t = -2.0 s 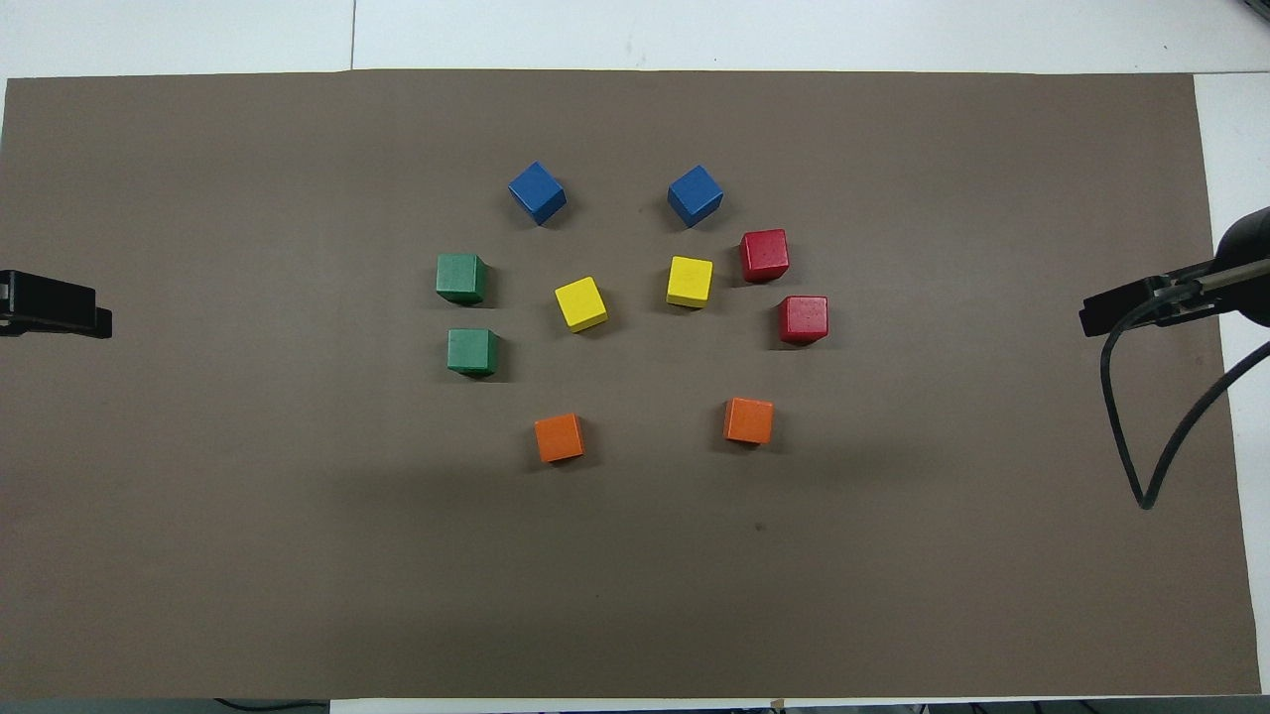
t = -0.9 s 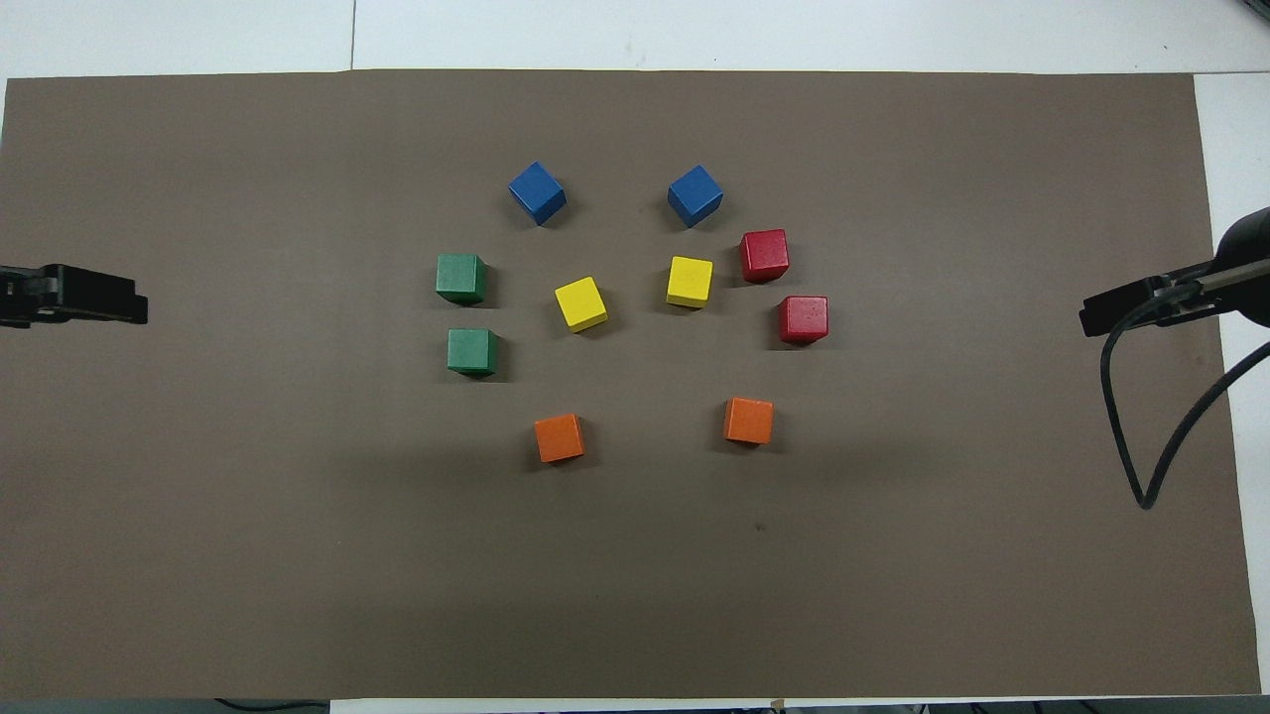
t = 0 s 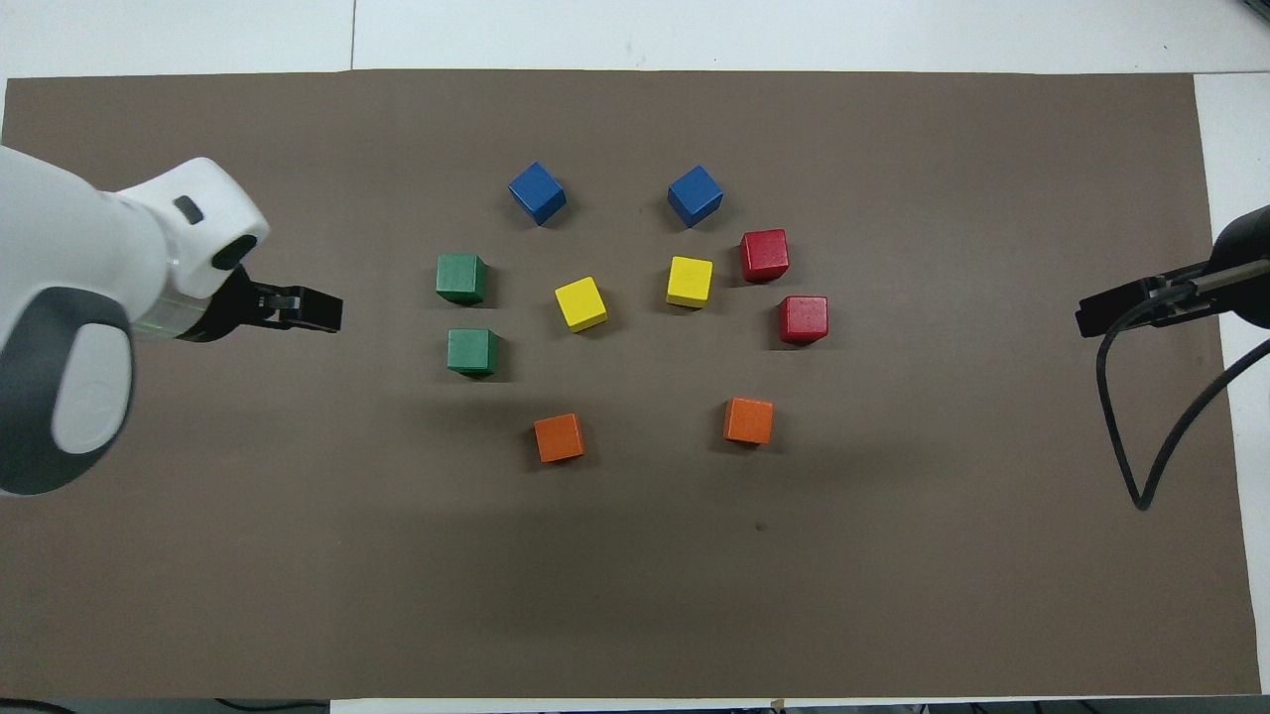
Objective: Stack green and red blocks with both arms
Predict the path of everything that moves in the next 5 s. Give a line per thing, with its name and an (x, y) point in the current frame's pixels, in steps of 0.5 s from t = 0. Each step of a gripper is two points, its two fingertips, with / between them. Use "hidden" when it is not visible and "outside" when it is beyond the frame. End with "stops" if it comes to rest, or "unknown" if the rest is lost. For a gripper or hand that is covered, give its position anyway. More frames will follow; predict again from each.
green block: (470, 351) (470, 351) (470, 351) (470, 351) (460, 349) (366, 335) (218, 355) (167, 379) (180, 381) stops
red block: (802, 319) (802, 319) (802, 319) (802, 319) (802, 319) (802, 319) (802, 319) (802, 319) (821, 306) (925, 269) (994, 257)
robot's left gripper: (417, 324)/(339, 317) (473, 339)/(401, 327) (501, 354)/(435, 340) (502, 350)/(441, 337) (491, 345)/(453, 338) (363, 317)/(319, 316) (179, 357)/(136, 357) (192, 371)/(151, 372) (196, 373)/(155, 376) stops
robot's right gripper: (1078, 285)/(975, 300) (895, 268)/(809, 278) (880, 275)/(800, 284) (864, 295)/(788, 304) (862, 306)/(789, 315) (858, 310)/(786, 320) (844, 310)/(774, 321) (835, 312)/(769, 321) (835, 300)/(795, 305) (986, 237)/(943, 244) (1021, 250)/(980, 256)

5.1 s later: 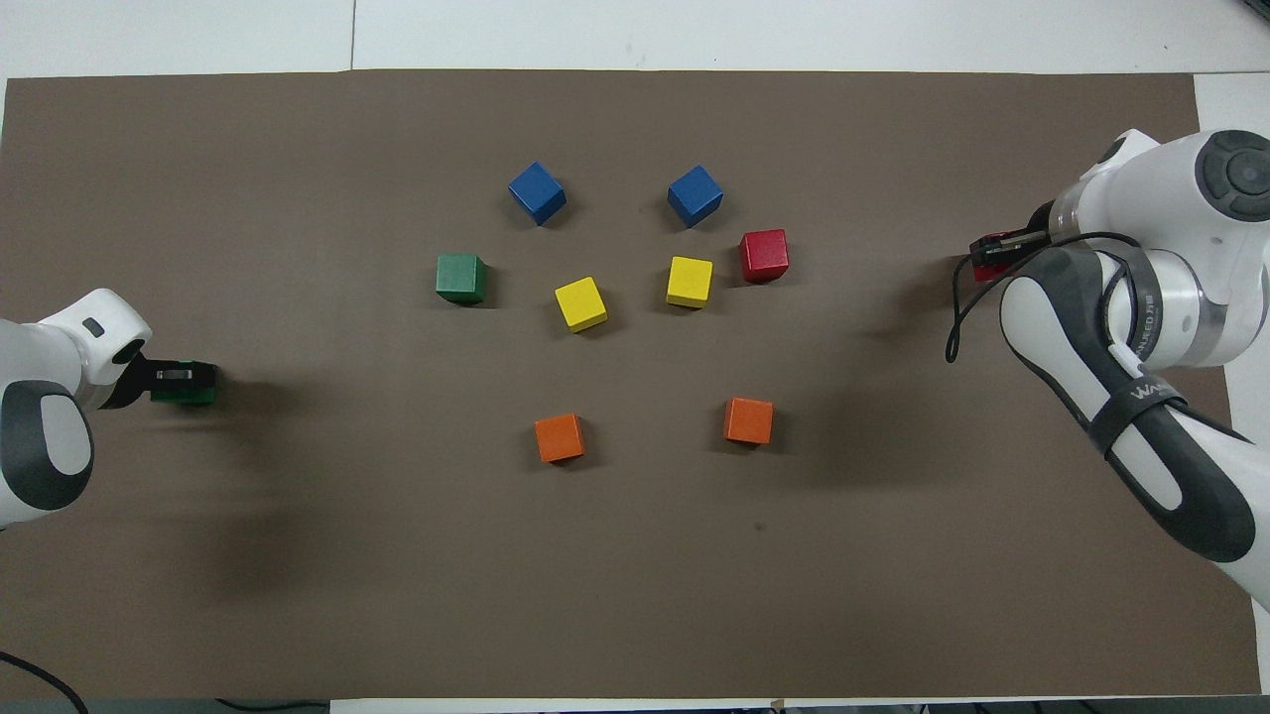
green block: (460, 278) (460, 278) (460, 278) (460, 278) (460, 278) (460, 278) (460, 277) (422, 257) (312, 252) (141, 326) (143, 354)
robot's left gripper: (205, 375)/(165, 376) (182, 348)/(109, 347) (280, 252)/(200, 241) (447, 261)/(374, 247) (482, 265)/(414, 252) (484, 268)/(418, 256) (486, 280)/(433, 274) (467, 269)/(429, 266) (276, 263)/(231, 261) (151, 327)/(108, 322) (166, 357)/(124, 353)
robot's right gripper: (1018, 256)/(977, 262) (1015, 265)/(974, 271) (1015, 269)/(975, 275) (1039, 262)/(969, 273) (1072, 210)/(986, 219) (875, 218)/(793, 221) (837, 216)/(761, 215) (810, 224)/(738, 220) (802, 217)/(731, 211) (796, 225)/(727, 220) (800, 235)/(733, 230)

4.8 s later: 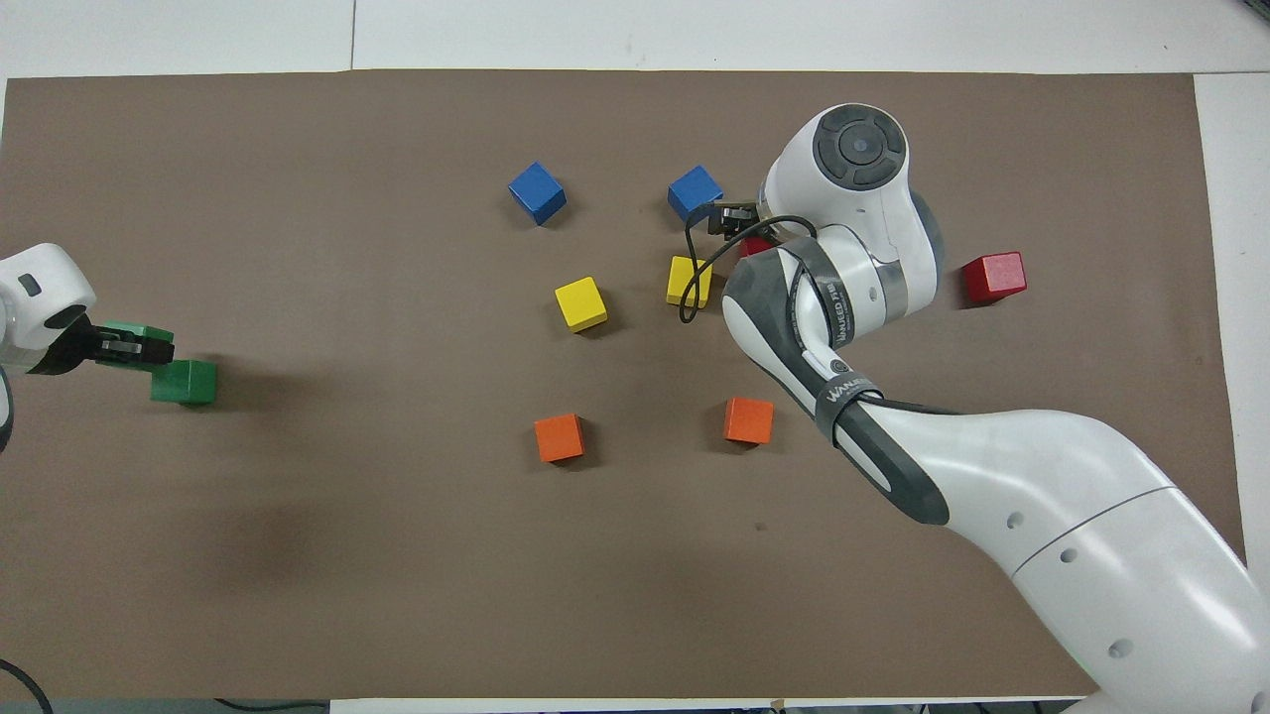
green block: (135, 347) (151, 362) stops
red block: (764, 254) (764, 254) (771, 245) (927, 219) (1006, 222) (1007, 239) (1015, 246) (1018, 253) stops
robot's left gripper: (157, 346)/(115, 341) (171, 362)/(130, 357) (176, 366)/(135, 362) (178, 370)/(138, 366) (186, 372)/(123, 365) (140, 337)/(63, 326) (101, 291)/(7, 295) (114, 277)/(15, 293) (86, 296)/outside (89, 311)/outside (67, 317)/outside
robot's right gripper: (799, 232)/(731, 227) (793, 241)/(738, 237) (804, 239)/(763, 238) (986, 181)/(940, 187) (1019, 210)/(975, 216) (1016, 230)/(974, 235) (1038, 225)/(995, 229) (1036, 236)/(993, 240) (1041, 250)/(999, 253) stops

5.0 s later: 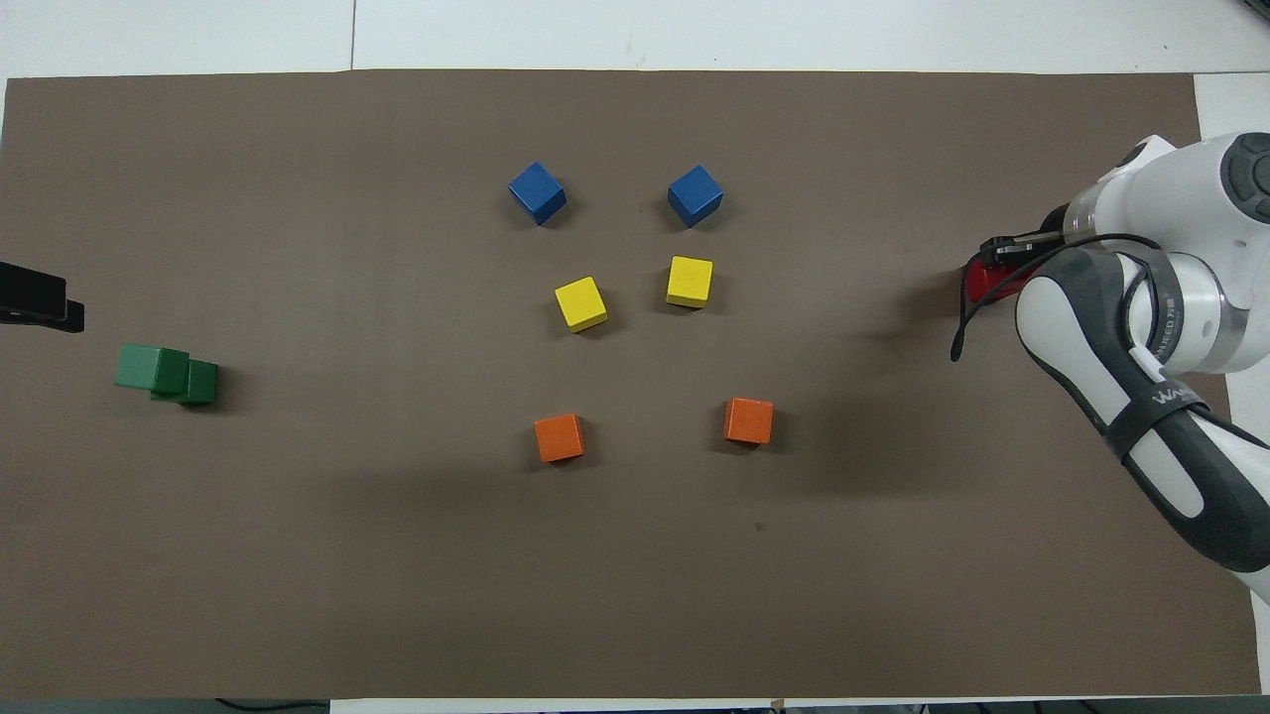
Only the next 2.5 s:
robot's right gripper: (1032, 253)/(990, 256) (1032, 253)/(990, 256) (1049, 250)/(981, 256) (1055, 242)/(979, 249) (1113, 261)/(1020, 271) (1199, 321)/(1088, 333)

